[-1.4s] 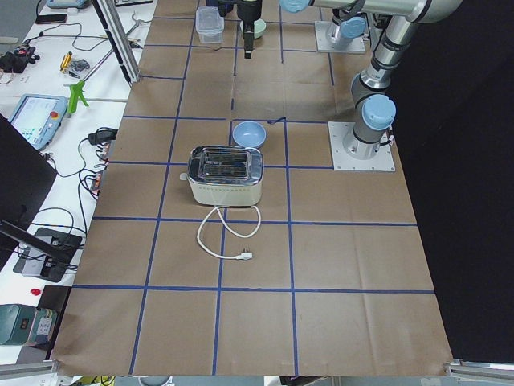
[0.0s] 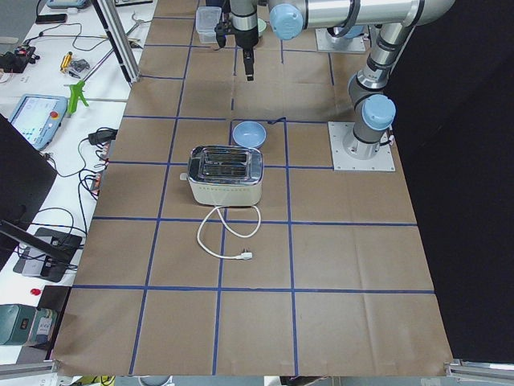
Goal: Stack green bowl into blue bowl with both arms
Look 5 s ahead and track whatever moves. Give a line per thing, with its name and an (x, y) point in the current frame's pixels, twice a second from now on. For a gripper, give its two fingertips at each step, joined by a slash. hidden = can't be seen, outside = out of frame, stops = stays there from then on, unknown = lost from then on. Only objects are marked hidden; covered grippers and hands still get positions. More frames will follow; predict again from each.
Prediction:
blue bowl: (249, 134) (249, 134) (249, 134) (249, 134) (248, 134) (243, 119) (234, 92) (232, 74) (235, 74) stops
right gripper: (250, 80)/(250, 75) (249, 111)/(249, 105) (247, 129)/(247, 123) (247, 127)/(247, 123) (247, 126)/(247, 122) (243, 110)/(243, 107) (237, 83)/(237, 80) (236, 66)/(236, 64) (239, 67)/(239, 64) (239, 66)/(239, 63) (232, 59)/(232, 54)
left gripper: outside outside outside outside outside (255, 23)/(255, 19) (255, 23)/(255, 19) (255, 22)/(255, 19) (255, 22)/(255, 19) (255, 20)/(255, 18) (252, 13)/(252, 11)

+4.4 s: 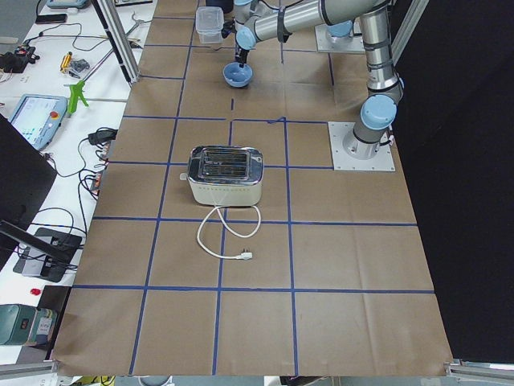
green bowl: hidden hidden hidden (238, 19) (232, 40) (235, 53) (238, 66) (238, 69) stops
right gripper: (241, 68)/(241, 64) (233, 61)/(234, 56) (236, 60)/(236, 55) (245, 64)/(245, 58) stops
left gripper: (255, 22)/(255, 19) (253, 15)/(253, 12) (247, 12)/(247, 9) (240, 11)/(240, 9) (235, 32)/(235, 29) (237, 45)/(237, 43) (239, 58)/(239, 55) (239, 60)/(239, 56) (236, 52)/(236, 48) (236, 42)/(236, 38) (239, 35)/(239, 30)

